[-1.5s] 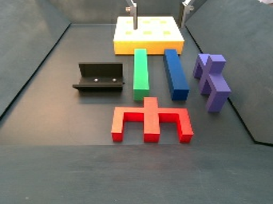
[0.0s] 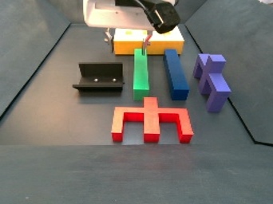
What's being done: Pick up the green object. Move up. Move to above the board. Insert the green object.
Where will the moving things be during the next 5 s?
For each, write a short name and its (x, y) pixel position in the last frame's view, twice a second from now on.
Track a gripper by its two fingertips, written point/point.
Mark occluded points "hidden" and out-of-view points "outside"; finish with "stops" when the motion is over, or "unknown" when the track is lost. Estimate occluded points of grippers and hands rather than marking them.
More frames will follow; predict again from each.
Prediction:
green rectangular bar: (141, 74) (141, 74) (141, 74) (140, 74) (136, 73) (137, 71) (139, 67) (140, 62) (139, 52) hidden hidden
gripper: (112, 50)/(142, 53) (117, 57)/(146, 59) (121, 64)/(148, 65) (122, 67)/(150, 68) (130, 68)/(142, 68) (131, 66)/(143, 66) (132, 62)/(145, 63) (134, 58)/(146, 58) (133, 26)/(147, 26) outside outside

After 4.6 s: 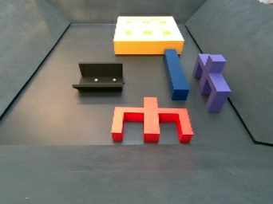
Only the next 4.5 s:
green rectangular bar: hidden hidden hidden hidden (147, 0) (154, 8) (154, 20) (155, 23) (156, 23) (159, 24)
gripper: outside outside outside outside outside (148, 6)/(159, 5) (148, 18)/(157, 17) (148, 20)/(158, 19) (150, 20)/(159, 19) (152, 21)/(161, 20)

